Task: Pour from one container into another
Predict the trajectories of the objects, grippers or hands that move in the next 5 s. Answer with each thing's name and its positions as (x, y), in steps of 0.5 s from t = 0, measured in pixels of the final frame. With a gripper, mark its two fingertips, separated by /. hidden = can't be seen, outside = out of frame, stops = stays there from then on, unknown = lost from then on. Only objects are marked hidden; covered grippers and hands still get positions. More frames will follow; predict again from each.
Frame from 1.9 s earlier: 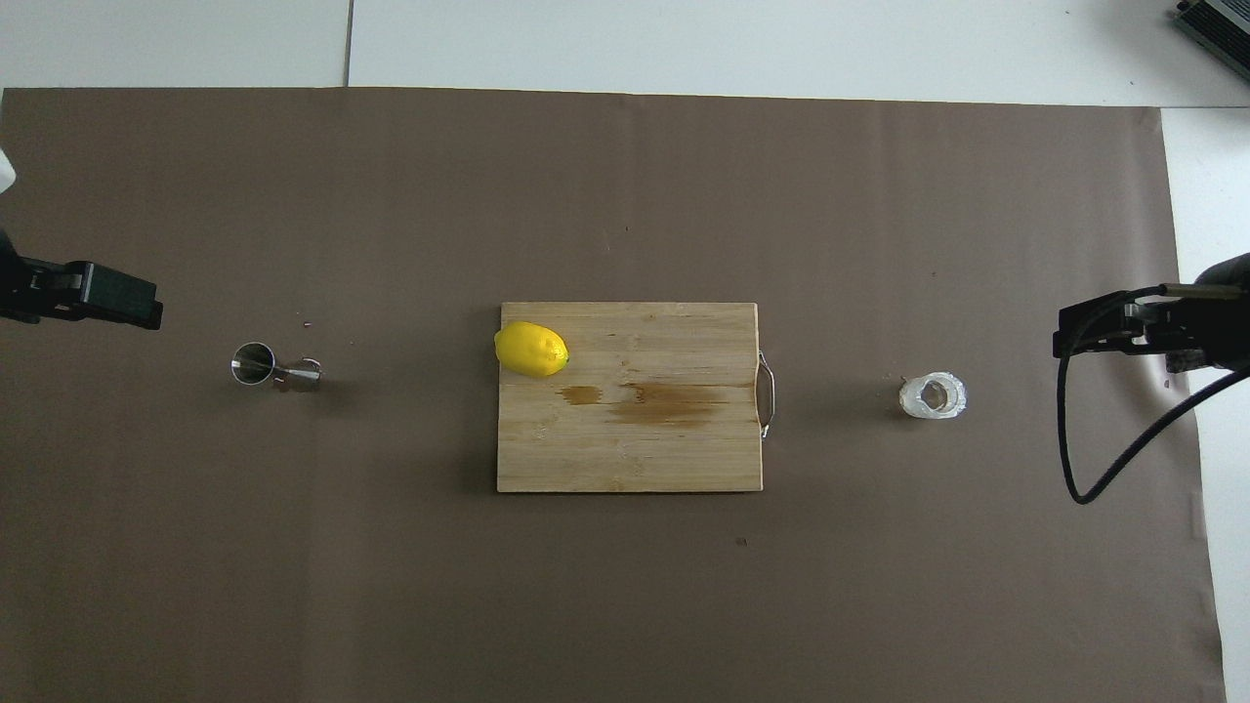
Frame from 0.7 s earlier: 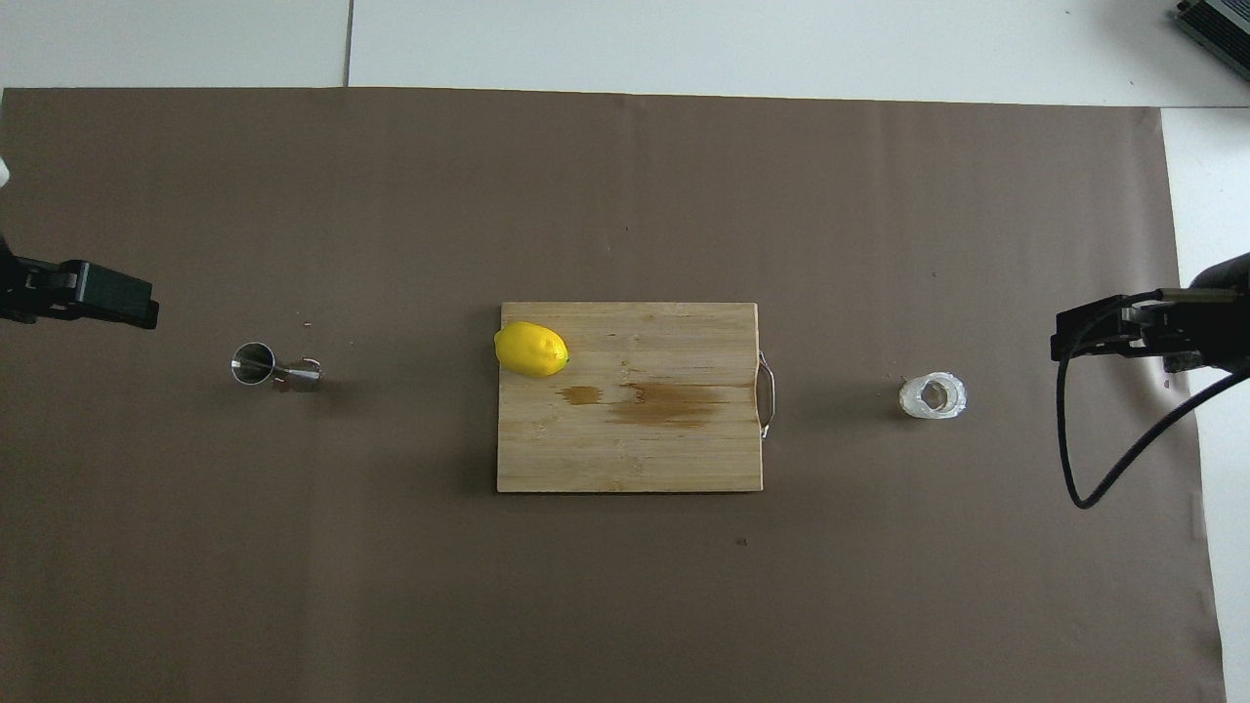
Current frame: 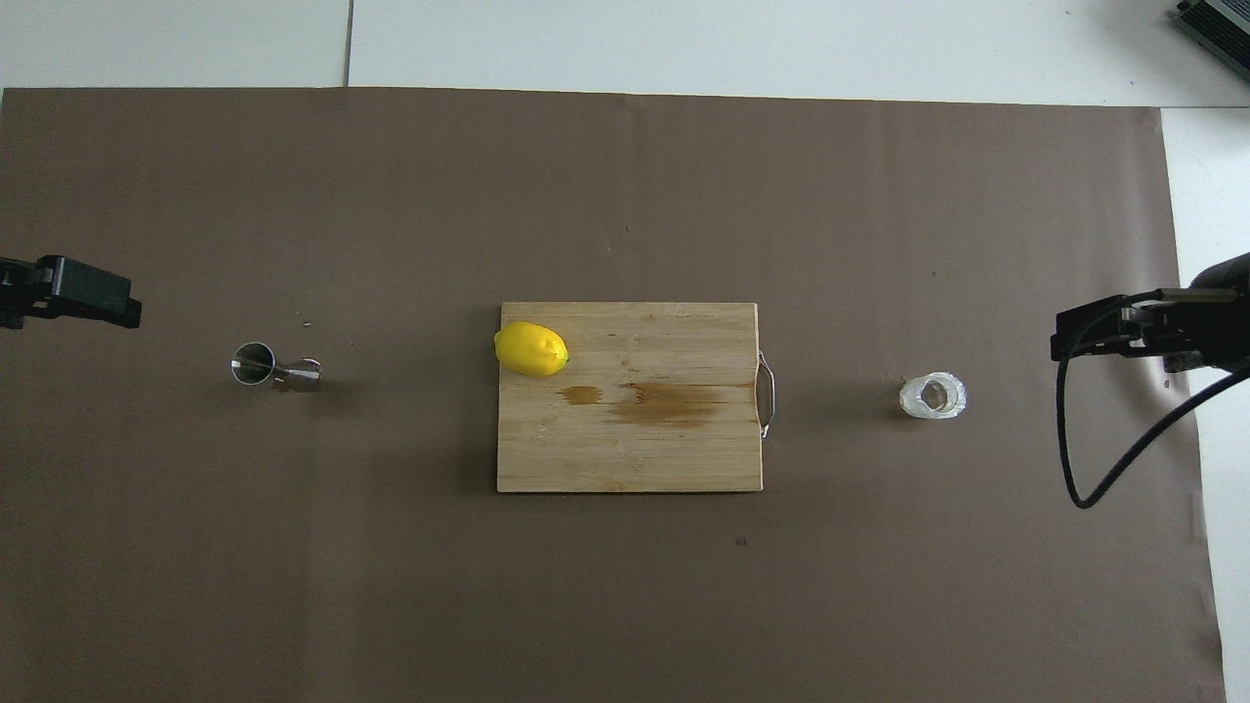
robot's left gripper: (125, 313)/(14, 315) (86, 315)/outside (102, 311)/(9, 345) (150, 313)/(76, 358) (193, 297)/(135, 357) (204, 296)/(168, 365) (238, 317)/(209, 386) (254, 321)/(229, 392) (261, 322)/(237, 393) (269, 326)/(245, 395) (268, 331)/(246, 395)

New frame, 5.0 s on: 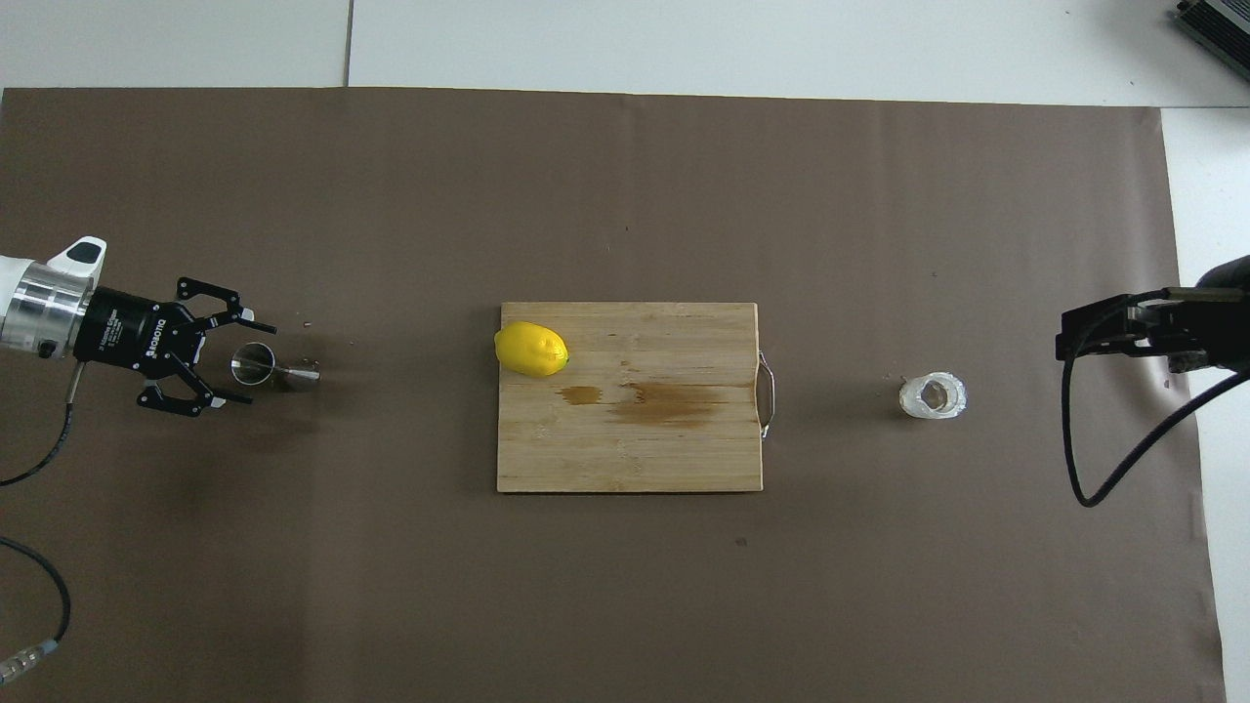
steel jigger: (271, 367) (271, 367) (271, 367) (272, 367) (286, 345) (392, 340) (501, 336) (580, 338) (642, 344) (656, 349) (659, 353)
robot's left gripper: (269, 331)/(247, 395) (272, 342)/(256, 388) (272, 346)/(259, 385) (272, 345)/(259, 383) (291, 319)/(276, 360) (390, 309)/(372, 352) (514, 307)/(497, 351) (604, 306)/(590, 349) (655, 321)/(642, 362) (666, 327)/(655, 367) (668, 331)/(657, 370)

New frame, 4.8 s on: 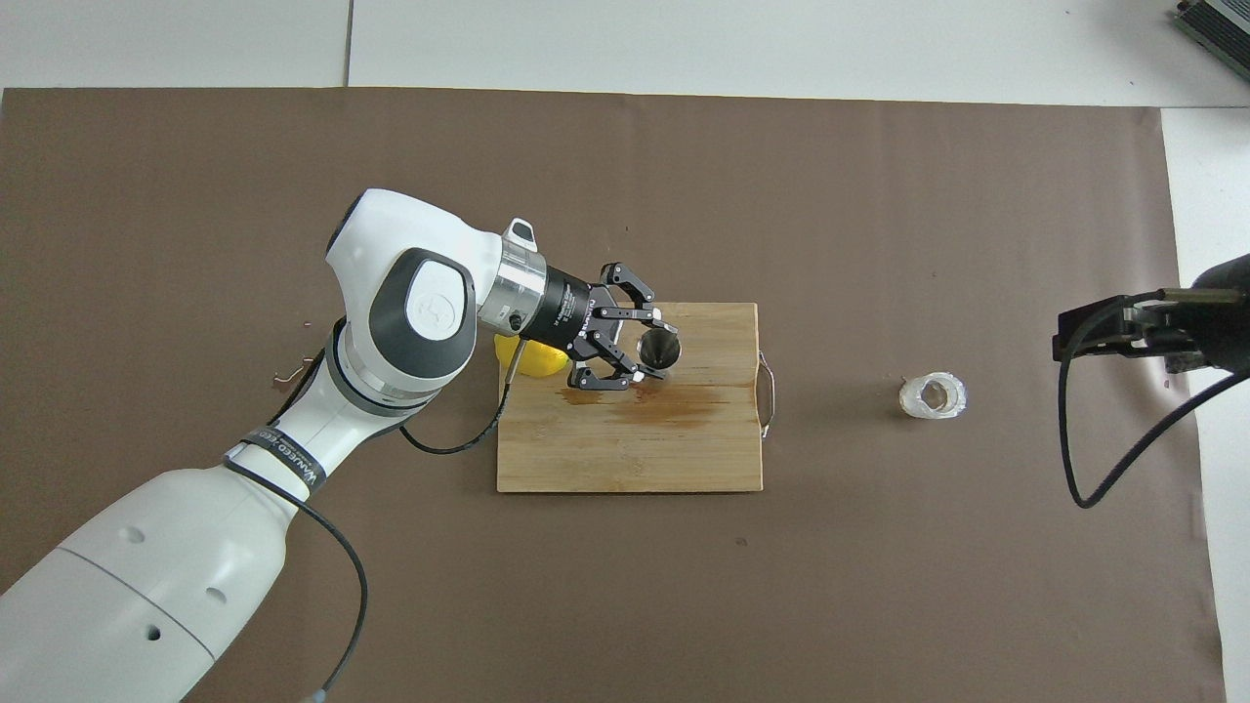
robot's left gripper: (667, 330)/(657, 369) (670, 334)/(658, 373) (670, 335)/(658, 374) (668, 318)/(648, 386) (669, 324)/(640, 395) (606, 315)/(561, 383) (539, 295)/(485, 359) (403, 282)/(343, 347) (310, 308)/(231, 366) (259, 319)/(171, 369) (217, 302)/(123, 326)
robot's right gripper: (1159, 359)/(1054, 349) (1159, 359)/(1054, 349) (1159, 359)/(1054, 349) (1159, 359)/(1054, 349) (1156, 359)/(1051, 349) (1146, 360)/(1044, 367) (1132, 361)/(1050, 406) (1111, 363)/(1062, 432) (1048, 365)/(1036, 441) (1003, 358)/(1005, 431) (974, 358)/(976, 429)

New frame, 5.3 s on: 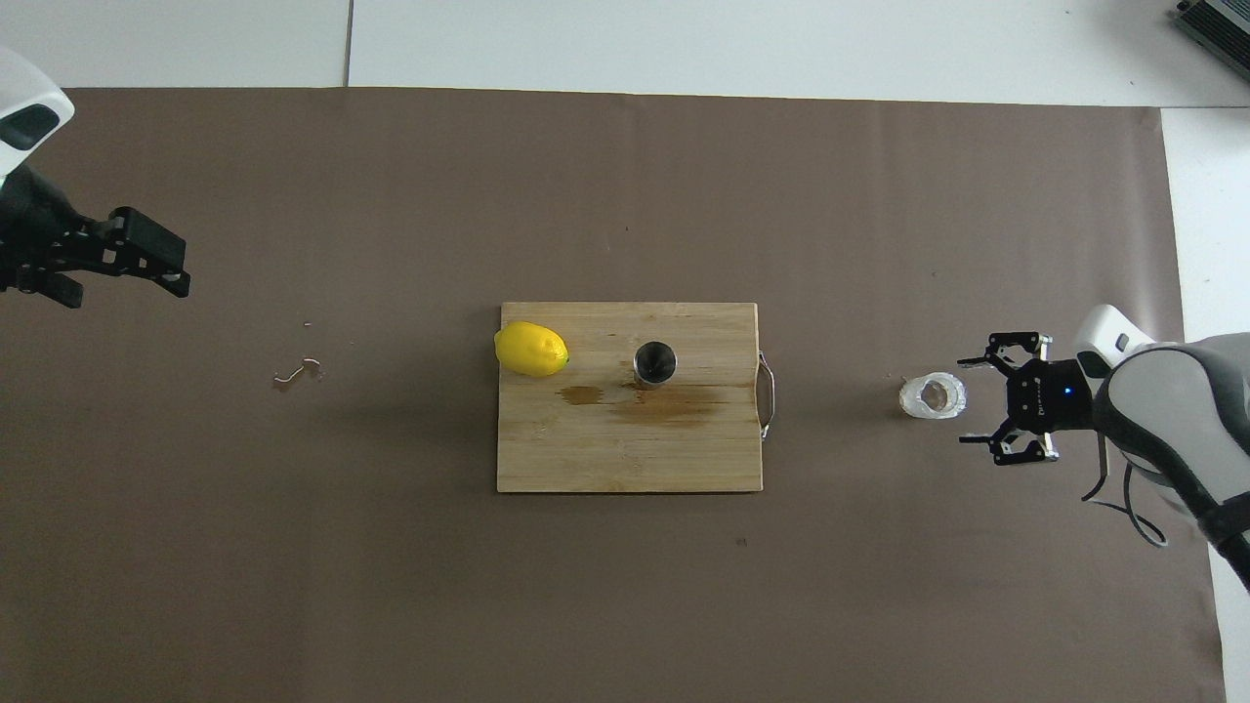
small clear glass: (932, 396) (932, 396) (932, 396) (932, 397) (930, 398) (912, 381) (873, 360) (832, 339) (784, 327) (732, 321) hidden
robot's left gripper: (176, 286)/(74, 296) (182, 310)/(74, 317) (158, 325)/(50, 327) (142, 327)/(34, 328) (139, 352)/(30, 355) (157, 352)/(49, 353) (149, 353)/(40, 355) stops
robot's right gripper: (956, 365)/(959, 434) (938, 370)/(939, 437) (919, 364)/(920, 431) (916, 369)/(917, 429) (911, 381)/(911, 417) (898, 367)/(896, 404) (850, 342)/(845, 381) (827, 321)/(819, 361) (778, 310)/(769, 351) (737, 303)/(728, 345) (715, 304)/(710, 346)

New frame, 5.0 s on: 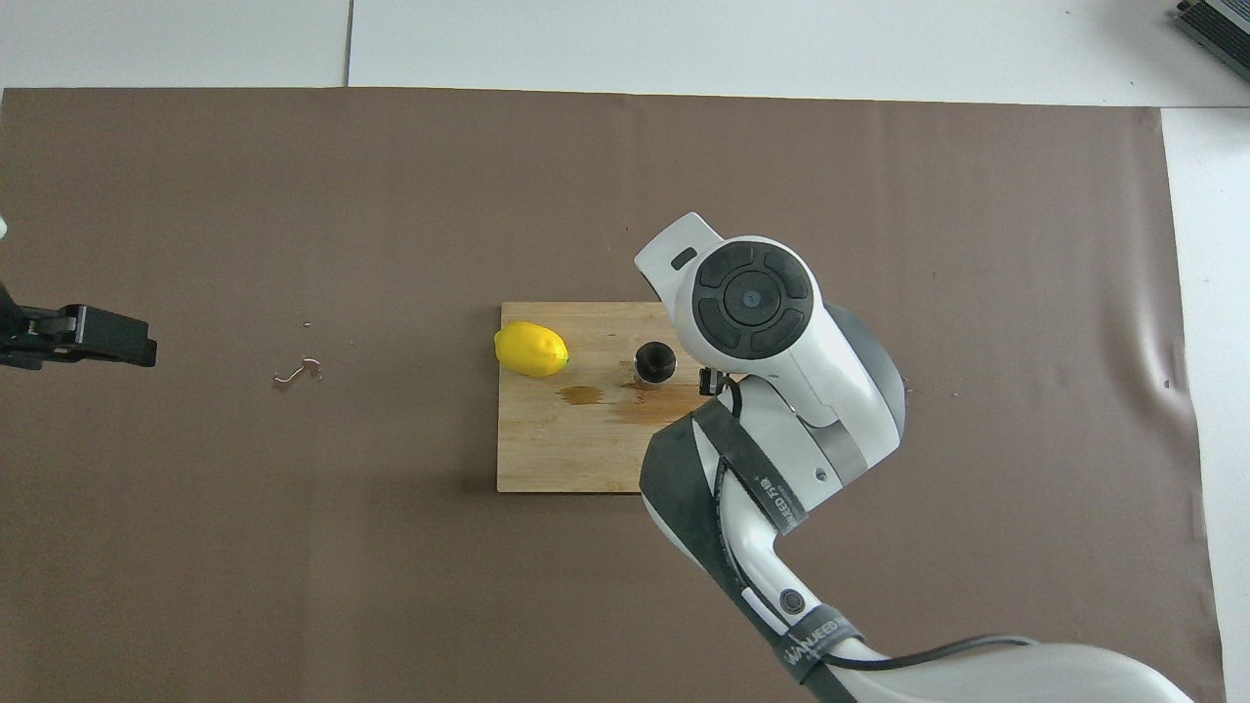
robot's right gripper: (714, 304)/(710, 347) (699, 315)/(702, 357) (701, 312)/(709, 353) (689, 312)/(702, 352) (679, 318)/(698, 356) (687, 316)/(708, 354) stops

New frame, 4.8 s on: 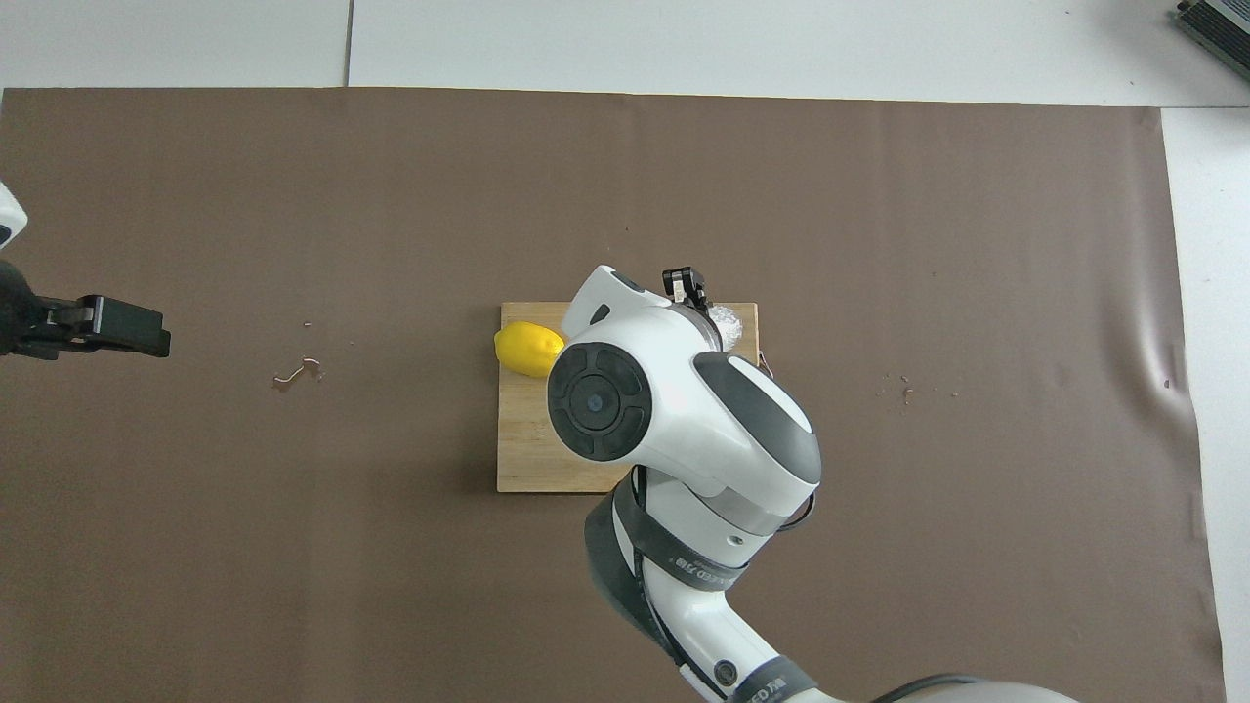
small clear glass: (717, 326) (712, 330) (746, 348) (811, 363) (863, 375) (888, 386) (897, 392) (909, 392) (927, 393) stops
robot's right gripper: (701, 306)/(707, 349) (700, 315)/(701, 359) (756, 324)/(754, 368) (815, 339)/(816, 379) (849, 360)/(852, 398) (868, 372)/(871, 408) (880, 376)/(883, 412) (890, 377)/(893, 412) (914, 375)/(915, 413) (933, 351)/(933, 419) (975, 332)/(959, 403)

